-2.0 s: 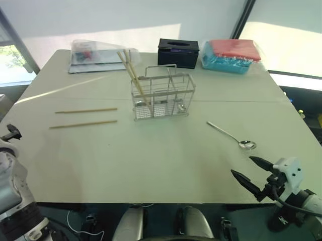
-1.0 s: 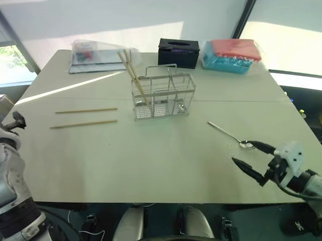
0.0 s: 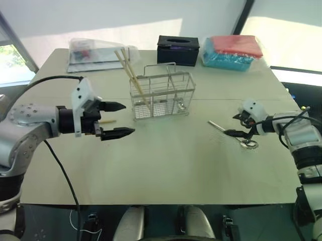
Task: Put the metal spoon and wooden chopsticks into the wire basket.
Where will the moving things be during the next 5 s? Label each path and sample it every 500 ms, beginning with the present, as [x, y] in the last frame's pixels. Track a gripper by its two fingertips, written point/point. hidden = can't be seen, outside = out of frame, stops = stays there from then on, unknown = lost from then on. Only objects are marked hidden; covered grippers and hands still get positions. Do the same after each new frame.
metal spoon: [234, 137] [234, 137] [231, 111] [219, 60] [179, 48] [171, 62] [174, 84] [176, 89] [179, 89] stops
wooden chopstick: [84, 125] [84, 125] [81, 125] [76, 127] [76, 127] [76, 127] [76, 127] [78, 126] [80, 125] [81, 125] [82, 127]
wooden chopstick: [86, 110] [86, 110] [84, 111] [79, 113] [79, 113] [79, 113] [79, 113] [80, 112] [82, 112] stops
left gripper: [126, 107]/[135, 130] [124, 106]/[133, 129] [122, 100]/[132, 122] [117, 89]/[129, 110] [112, 80]/[127, 99] [107, 80]/[124, 98] [106, 75]/[123, 94] [103, 85]/[117, 103] [100, 102]/[110, 120] [99, 114]/[105, 132] [101, 117]/[106, 129]
right gripper: [232, 117]/[223, 132] [229, 131]/[226, 137] [229, 110]/[227, 113] [219, 62]/[217, 65] [180, 51]/[177, 53] [173, 60]/[168, 62] [182, 59]/[166, 61] [196, 66]/[177, 73] [205, 82]/[190, 97] [212, 95]/[200, 116] [215, 94]/[202, 114]

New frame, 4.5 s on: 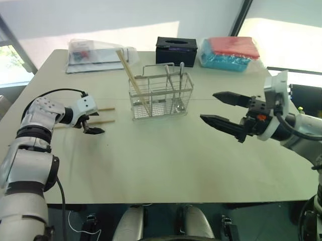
wooden chopstick: [81, 125] [82, 127] [82, 130] [82, 132] [95, 86] [114, 28] [137, 44] [140, 63] [148, 84] stops
left gripper: [99, 114]/[105, 132] [101, 117]/[106, 129] [103, 120]/[106, 127] [105, 123]/[107, 125] [112, 66]/[114, 69] [109, 0]/[113, 0] [135, 0]/[139, 0] [139, 34]/[145, 35] [126, 27]/[146, 29] [80, 0]/[105, 9] [77, 58]/[88, 81]
right gripper: [212, 95]/[200, 116] [215, 94]/[202, 114] [218, 93]/[204, 112] [219, 92]/[205, 110] [213, 104]/[202, 126] [207, 106]/[197, 129] [203, 104]/[192, 127] [200, 105]/[190, 129] [199, 104]/[189, 127] [195, 104]/[187, 128] [195, 109]/[189, 134]

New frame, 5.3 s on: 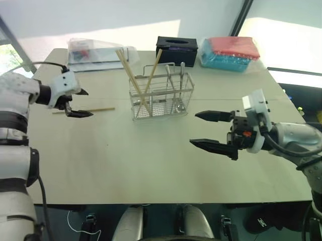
wooden chopstick: [84, 111] [84, 111] [84, 111] [84, 111] [84, 111] [84, 111] [84, 112] [88, 117] [94, 113] [108, 48] [129, 36]
left gripper: [89, 94]/[94, 114] [102, 103]/[109, 119] [102, 103]/[113, 118] [105, 106]/[113, 116] [106, 107]/[112, 114] [106, 107]/[110, 111] [102, 105]/[108, 111] [104, 105]/[108, 109] [109, 97]/[111, 99] outside [137, 14]/[140, 16]
right gripper: [195, 115]/[189, 141] [195, 117]/[187, 142] [208, 113]/[200, 137] [213, 109]/[203, 131] [217, 109]/[206, 129] [220, 110]/[208, 129] [222, 109]/[209, 128] [221, 107]/[207, 126] [217, 106]/[203, 125] [206, 109]/[194, 130] [203, 110]/[191, 131]

